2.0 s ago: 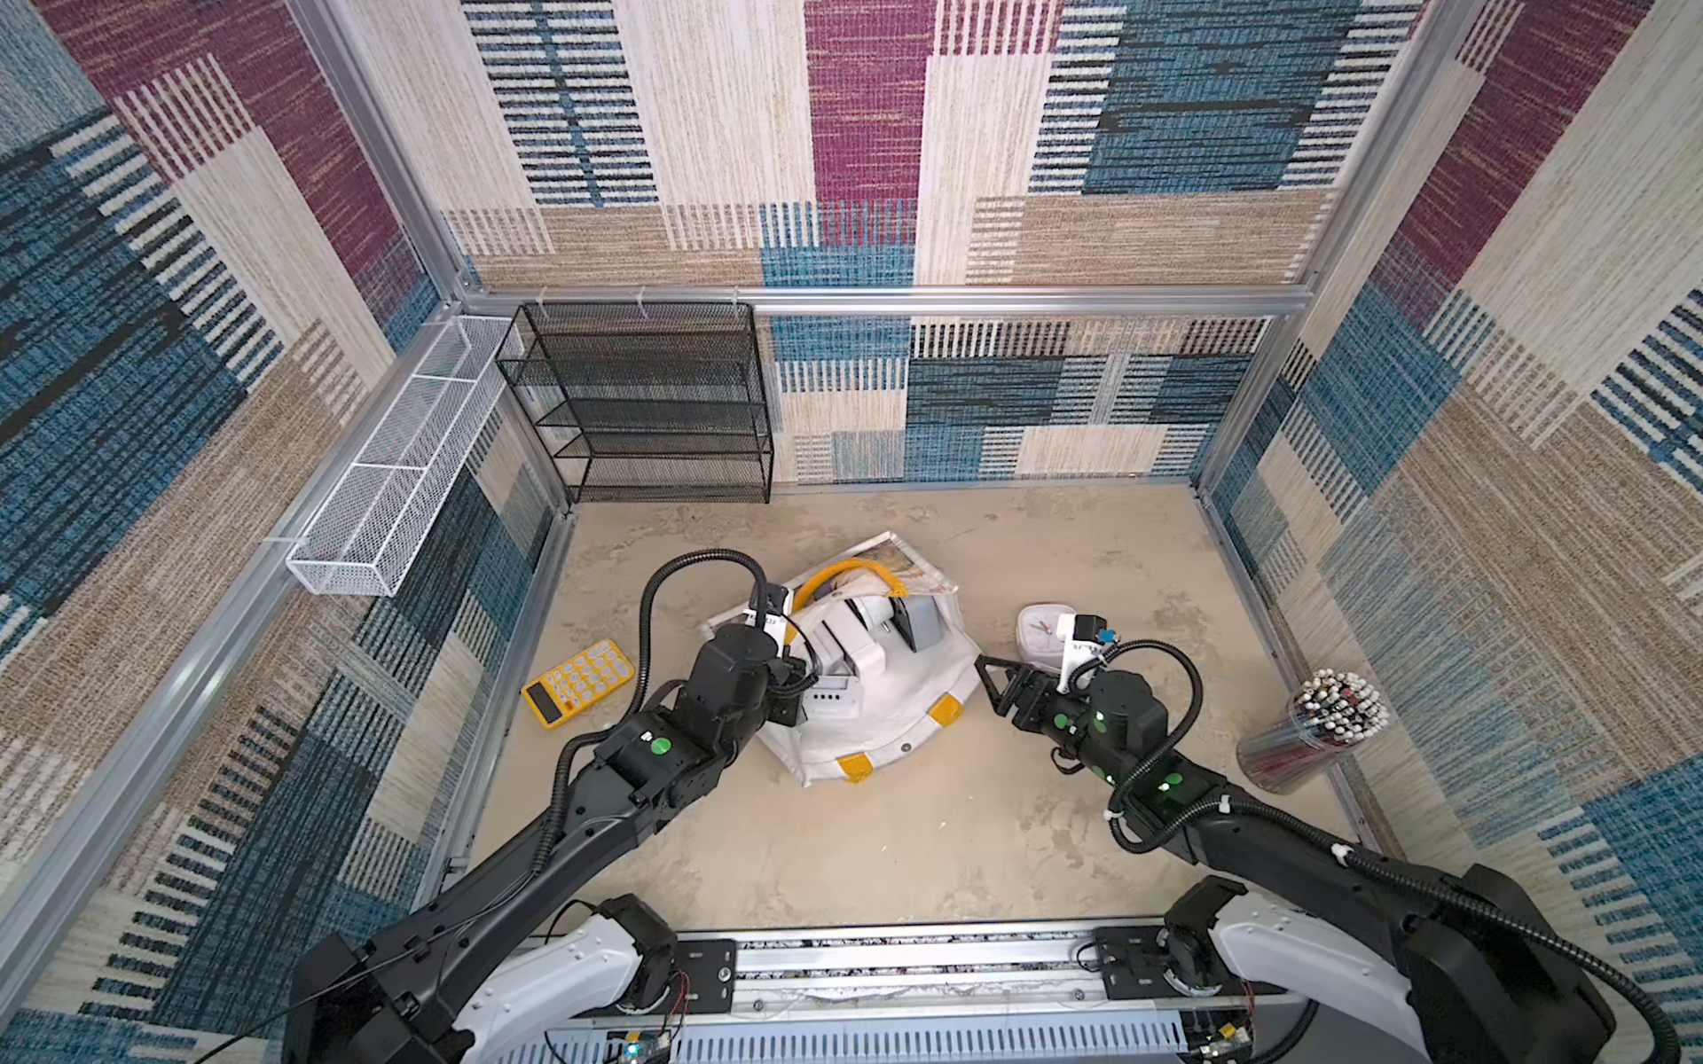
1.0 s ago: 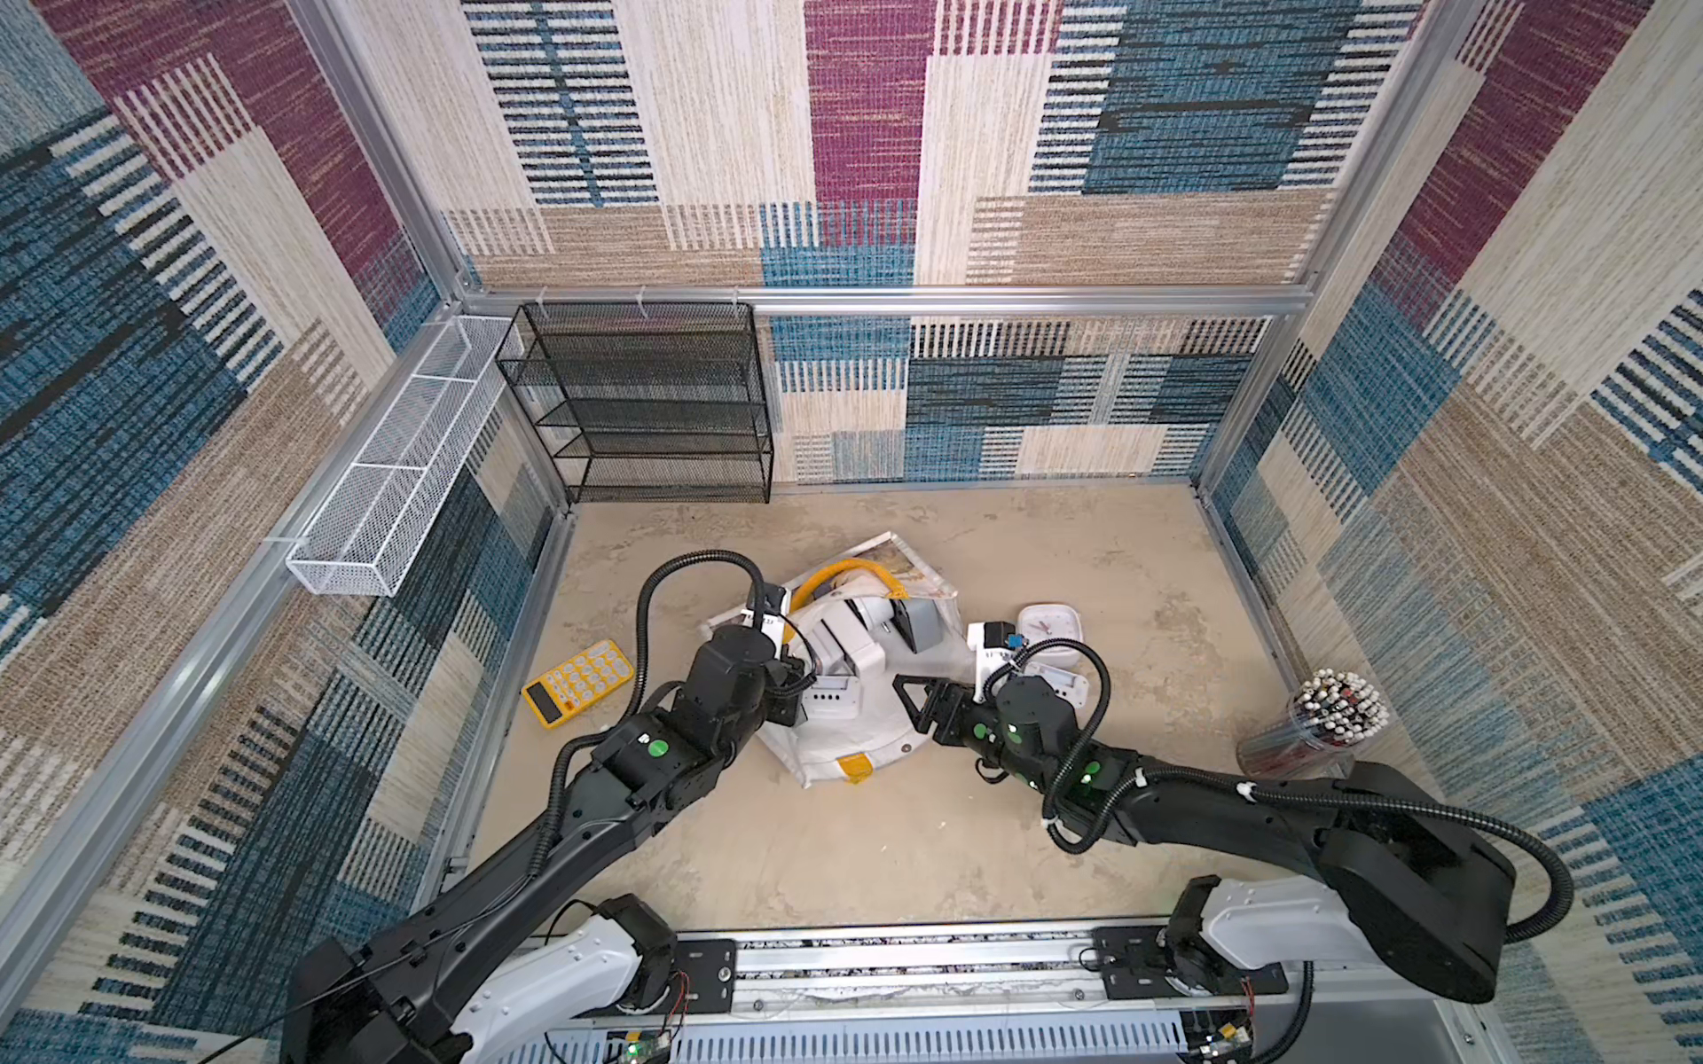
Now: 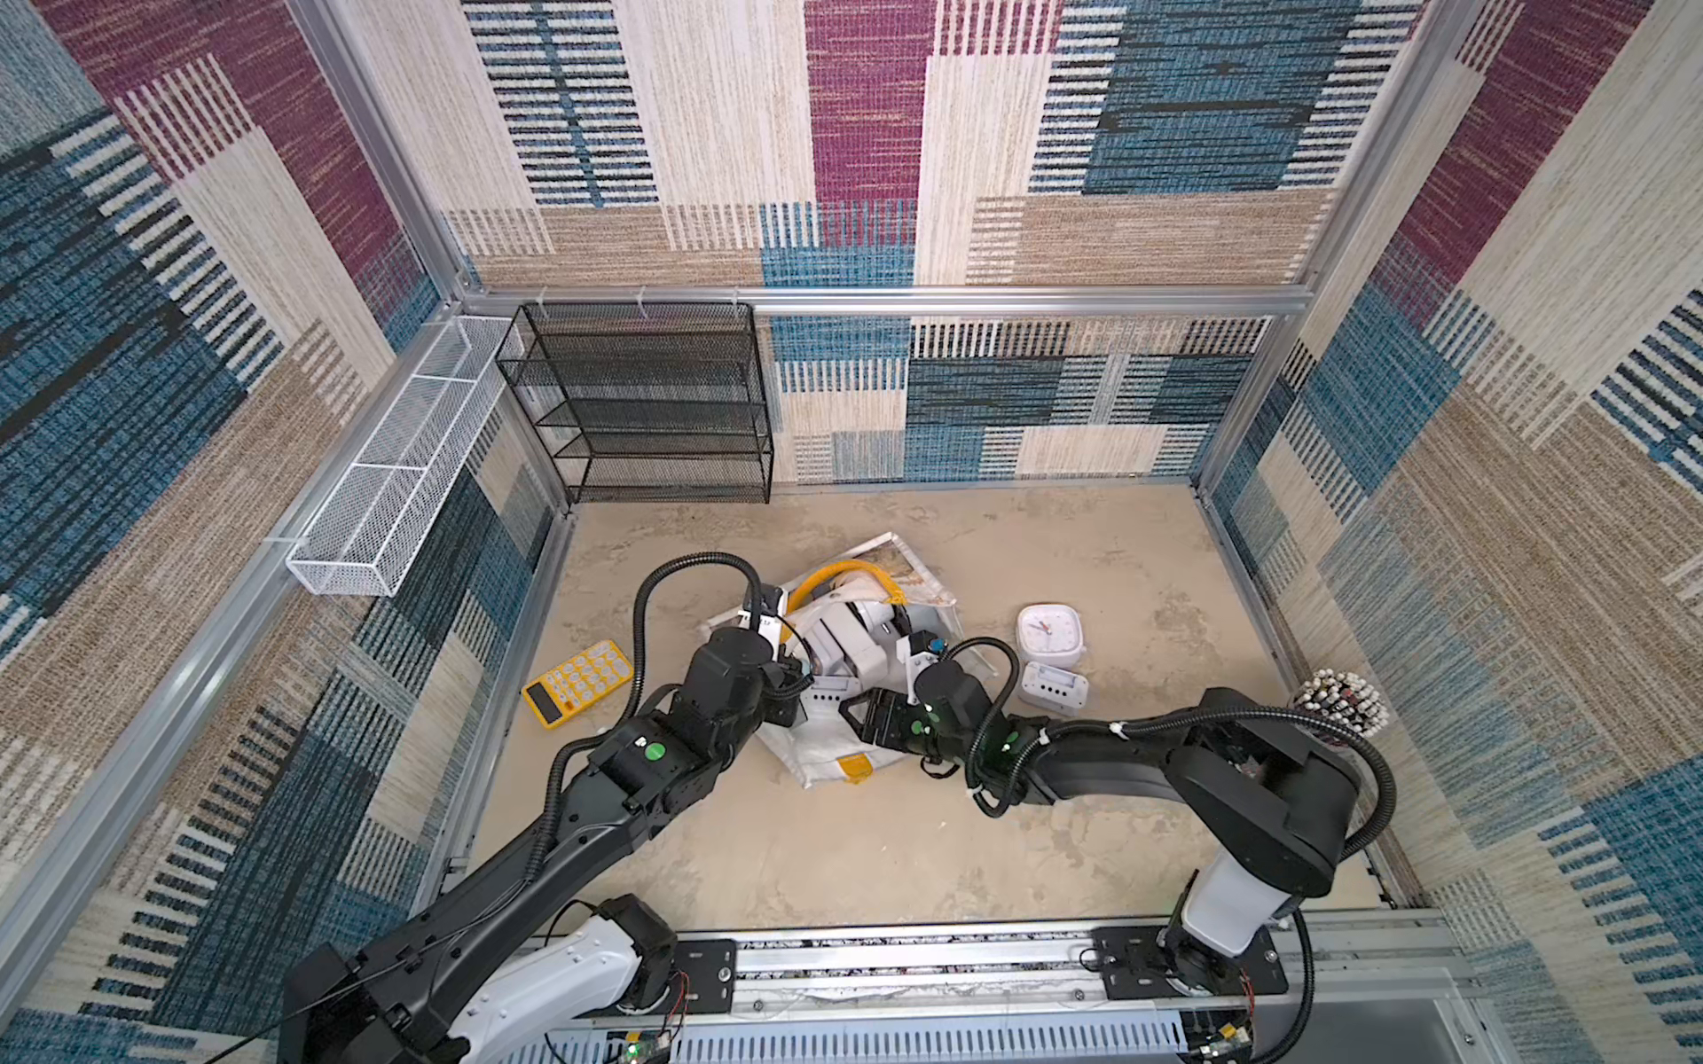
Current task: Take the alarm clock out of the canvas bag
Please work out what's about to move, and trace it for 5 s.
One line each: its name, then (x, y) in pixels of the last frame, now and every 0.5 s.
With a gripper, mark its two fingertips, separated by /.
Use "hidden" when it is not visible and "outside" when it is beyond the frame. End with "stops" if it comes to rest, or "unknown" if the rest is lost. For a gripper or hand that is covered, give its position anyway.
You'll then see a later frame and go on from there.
small white alarm clock with buttons: (830, 694) (825, 701) (822, 702) (822, 701) (822, 699) (822, 697) (824, 695) (829, 690) (841, 681) (862, 686) (891, 684)
robot's right gripper: (841, 707)/(872, 715) (846, 709)/(876, 724) (832, 704)/(861, 720) (829, 695)/(851, 710) (826, 693)/(844, 707) (827, 696)/(843, 707) (832, 695)/(844, 703) (838, 696)/(851, 703) (849, 694)/(862, 701) (868, 699)/(881, 703) (900, 700)/(912, 702)

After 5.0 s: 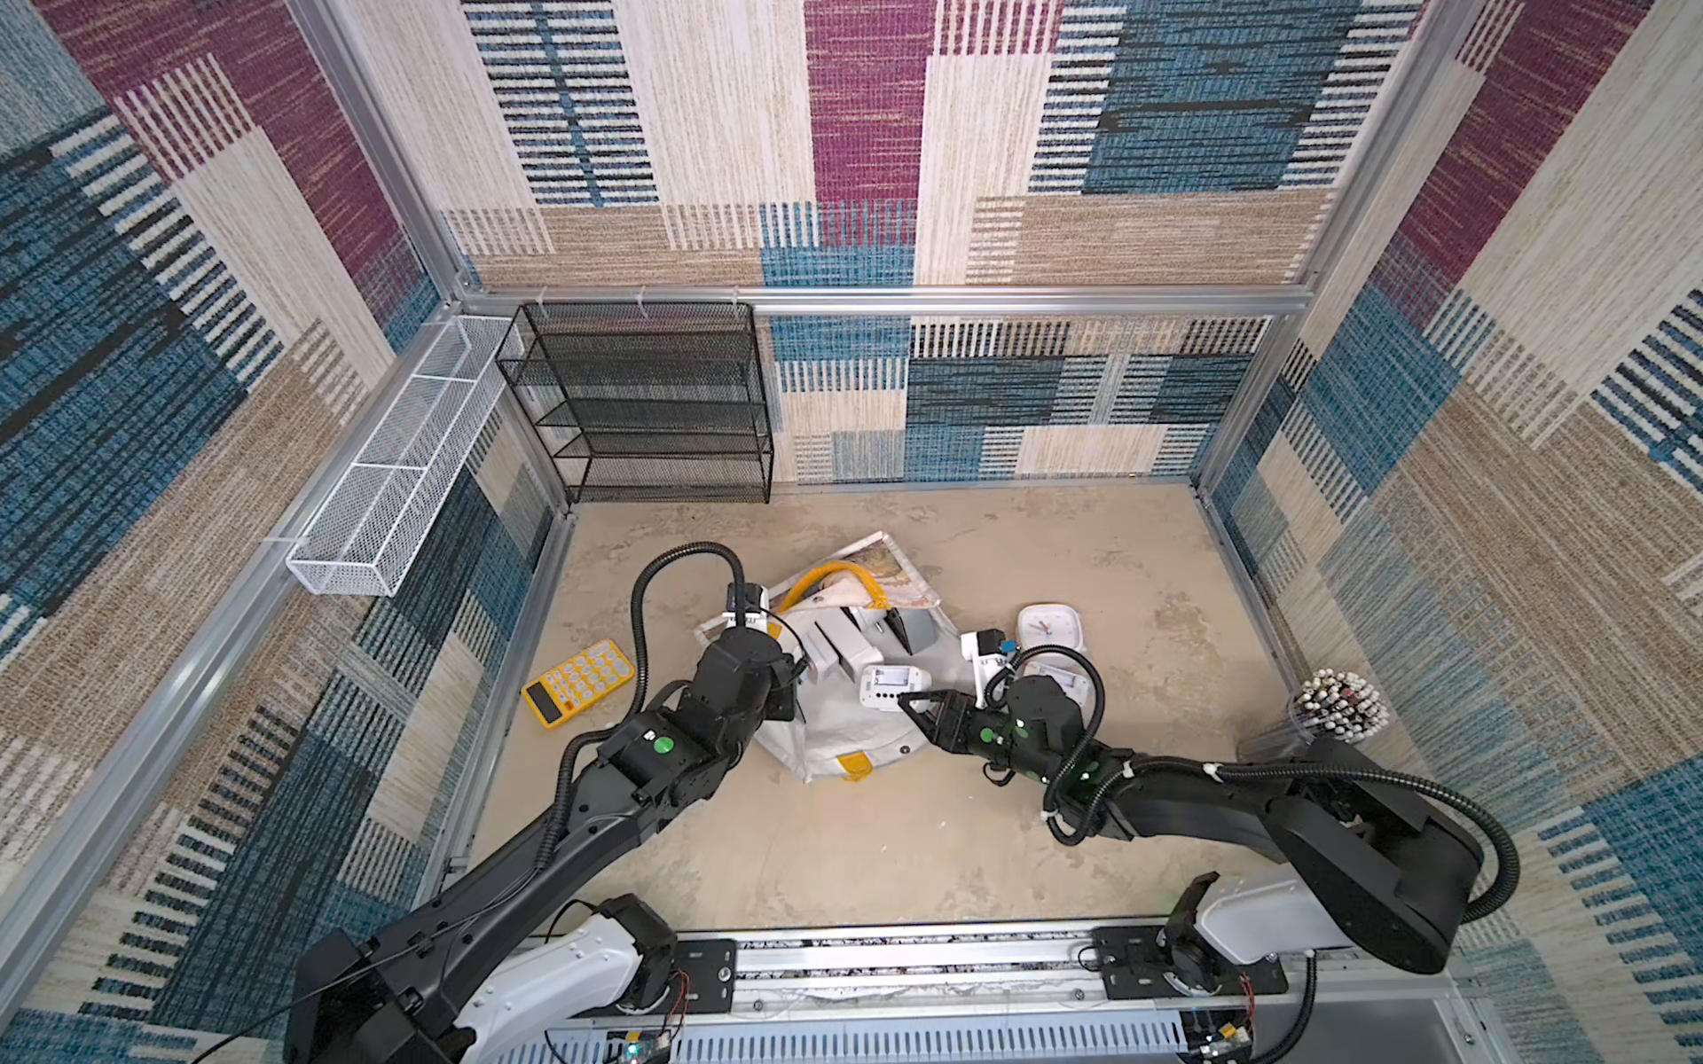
small white alarm clock with buttons: (891, 684) (937, 678) (984, 671) (1013, 659) (1017, 652) (1016, 643) (1012, 641) (1009, 641) (987, 649) stops
robot's right gripper: (900, 700)/(912, 702) (938, 697)/(949, 697) (990, 689)/(999, 690) (1019, 677)/(1029, 680) (1024, 672)/(1034, 677) (1019, 655)/(1029, 662) (1012, 643)/(1022, 653) (1007, 640)/(1018, 652) (1002, 637)/(1024, 661) (1009, 629)/(1039, 661) (1011, 637)/(1044, 668)

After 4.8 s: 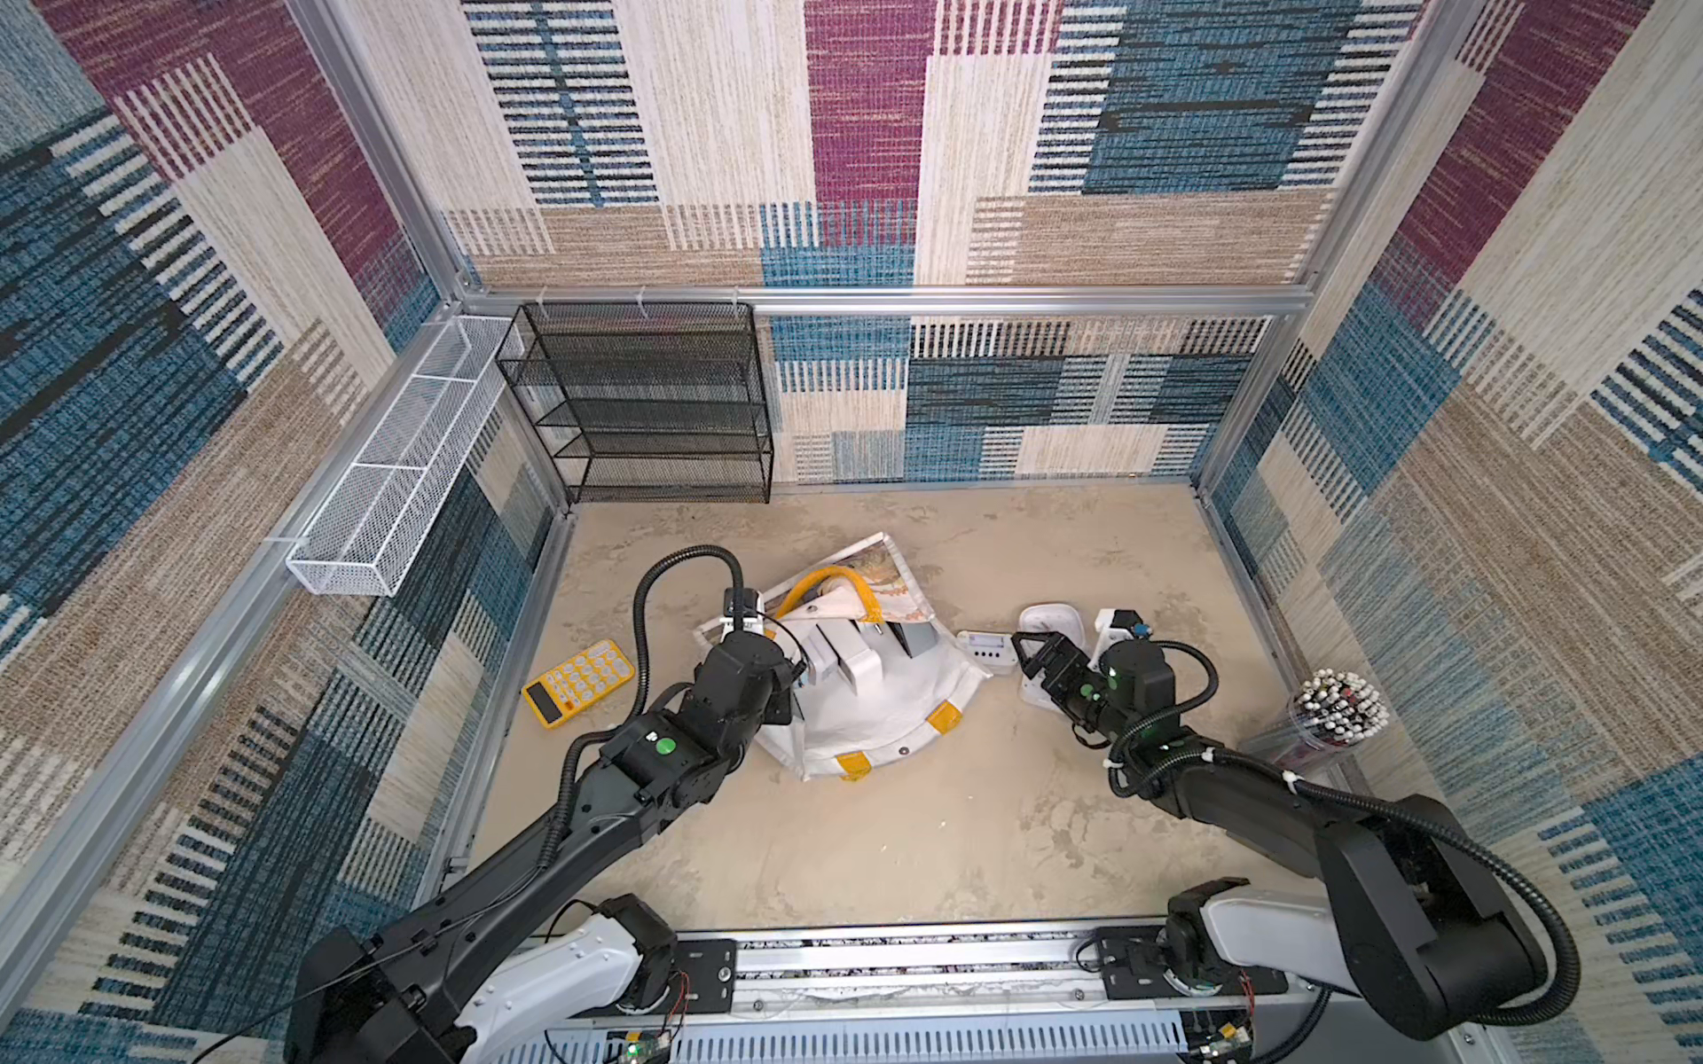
robot's right gripper: (1013, 638)/(1045, 670) (1000, 640)/(1033, 670) (971, 650)/(1007, 671) (950, 662)/(987, 672) (892, 687)/(935, 685) (826, 705)/(874, 692) (825, 707)/(875, 693) (839, 698)/(891, 684) (835, 685)/(888, 666) (832, 678)/(882, 655) (827, 673)/(875, 648)

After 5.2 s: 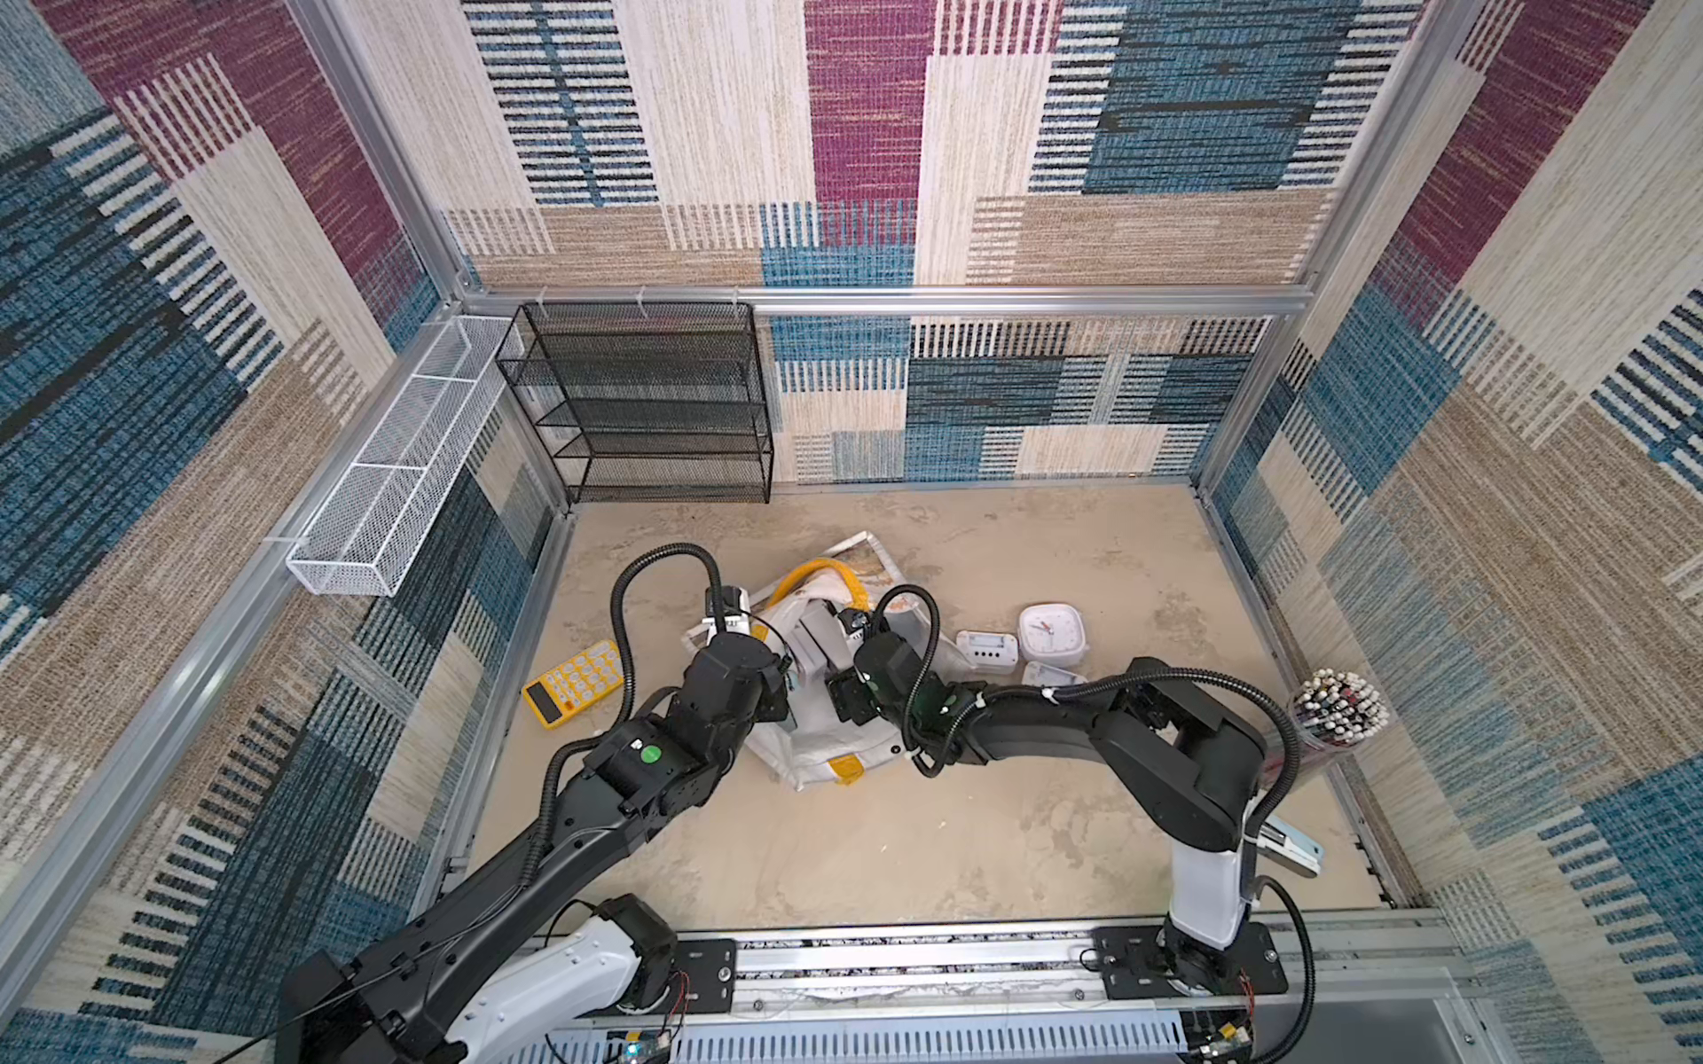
long white alarm clock with dark display: (830, 638) (830, 638) (831, 640) (836, 646) (843, 654) (859, 662) (875, 668) (889, 666) (908, 665) (940, 666) (973, 667)
robot's right gripper: (829, 675)/(875, 650) (826, 670)/(866, 647) (834, 669)/(862, 653) (842, 676)/(869, 659) (855, 685)/(881, 668) (870, 695)/(896, 677) (885, 700)/(912, 681) (896, 701)/(923, 681) (912, 702)/(939, 682) (948, 705)/(977, 687) (980, 704)/(1011, 690)

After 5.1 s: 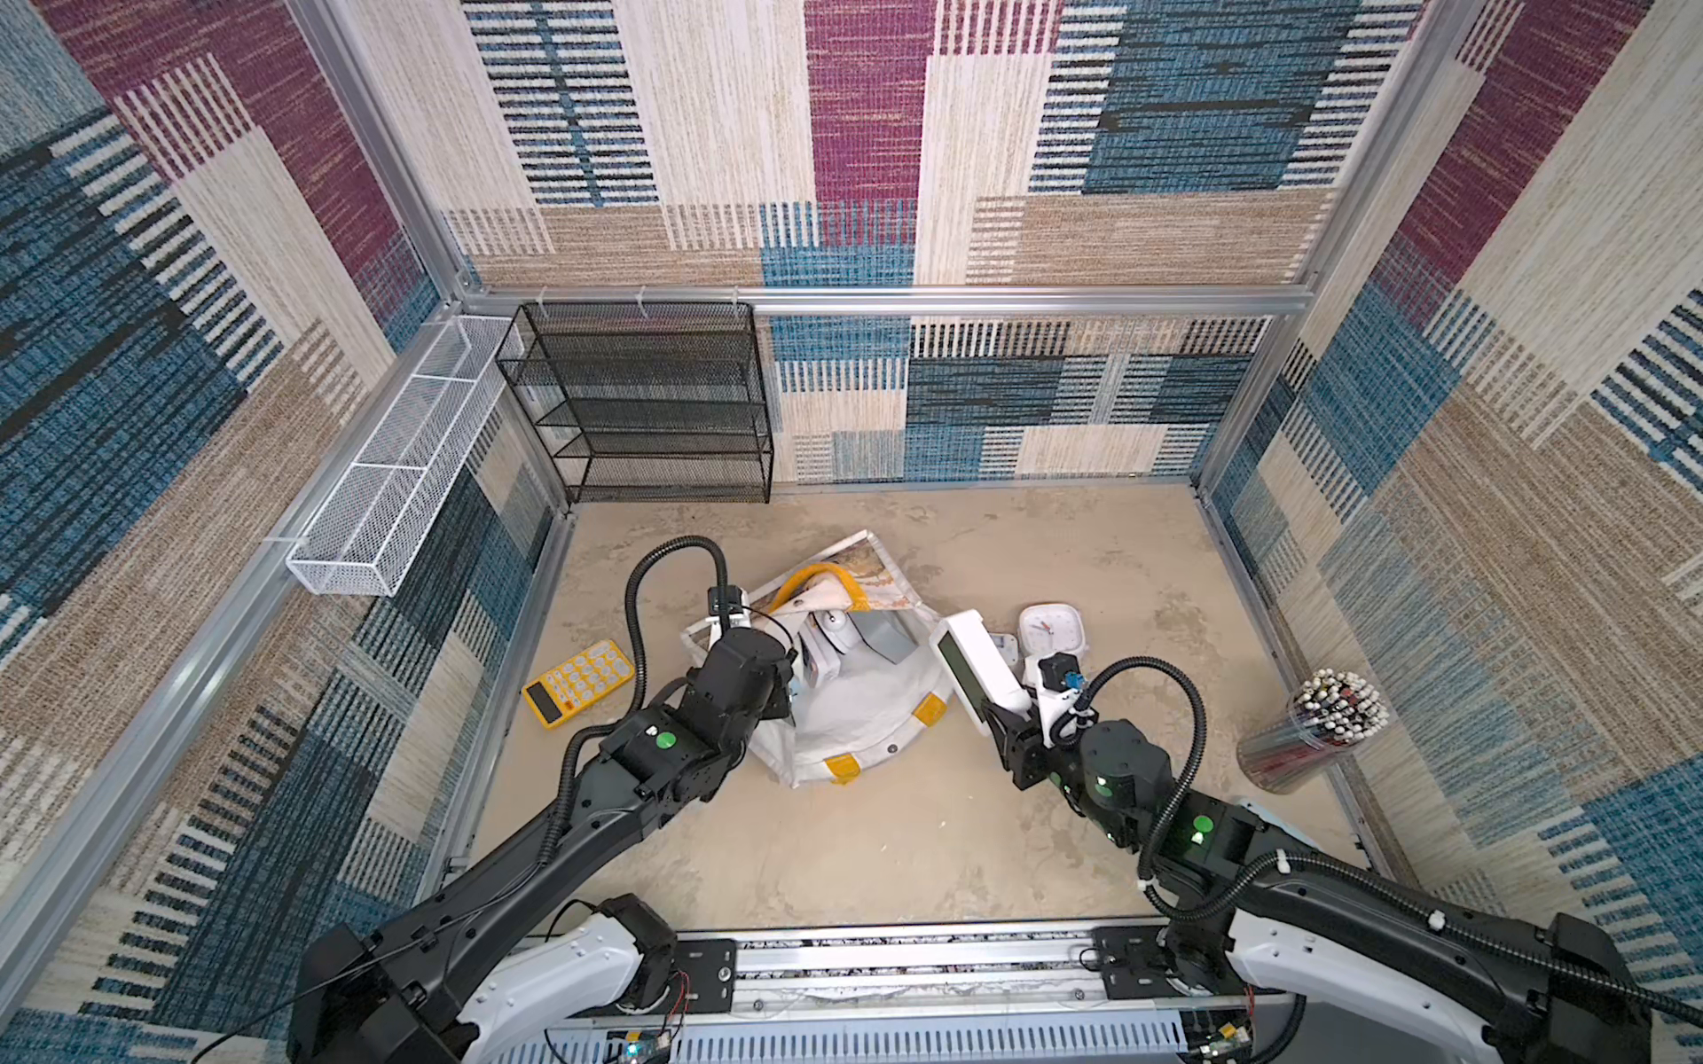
long white alarm clock with dark display: (979, 668) (1000, 651) (1018, 637) (1012, 618) (998, 604) (985, 584) (987, 573) stops
robot's left gripper: (753, 658)/(757, 657) (751, 658)/(755, 658) (748, 663)/(753, 662) (739, 669)/(743, 668) (728, 673)/(732, 672) (715, 680)/(720, 679) stops
robot's right gripper: (983, 703)/(1014, 690) (1012, 680)/(1045, 672) (1018, 666)/(1051, 661) (1010, 643)/(1042, 639) (996, 627)/(1027, 622) (979, 604)/(1009, 600) (981, 592)/(1011, 590) (987, 594)/(1017, 592) (986, 587)/(1015, 585) (981, 594)/(1021, 592) (984, 592)/(1030, 592)

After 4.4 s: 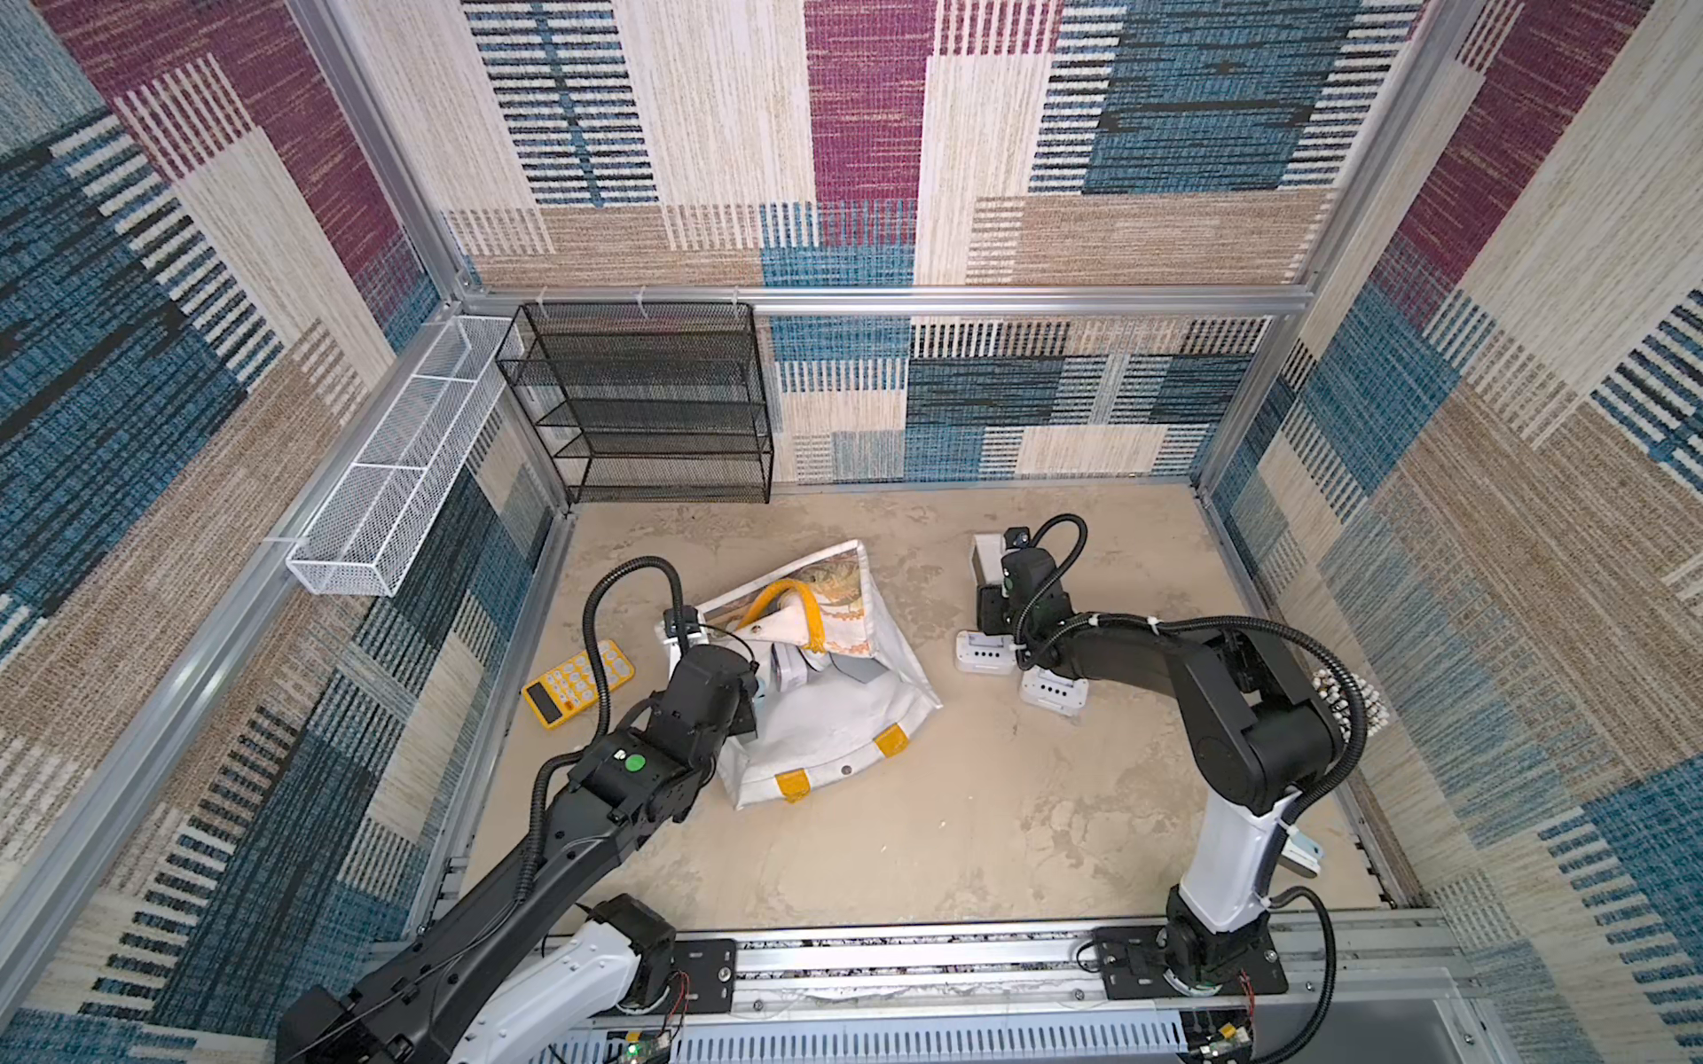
robot's left gripper: (715, 677)/(719, 676) (714, 677)/(719, 676) (718, 674)/(722, 673) (730, 668)/(734, 667) (745, 662)/(749, 661) (753, 661)/(757, 660) stops
robot's right gripper: (981, 595)/(1020, 593) (985, 589)/(1030, 589) (951, 630)/(999, 625) (950, 671)/(995, 660) (927, 679)/(970, 662) (920, 669)/(963, 650) (920, 665)/(963, 646) (881, 684)/(924, 655) (848, 696)/(889, 664) (846, 683)/(887, 654) (856, 662)/(897, 634)

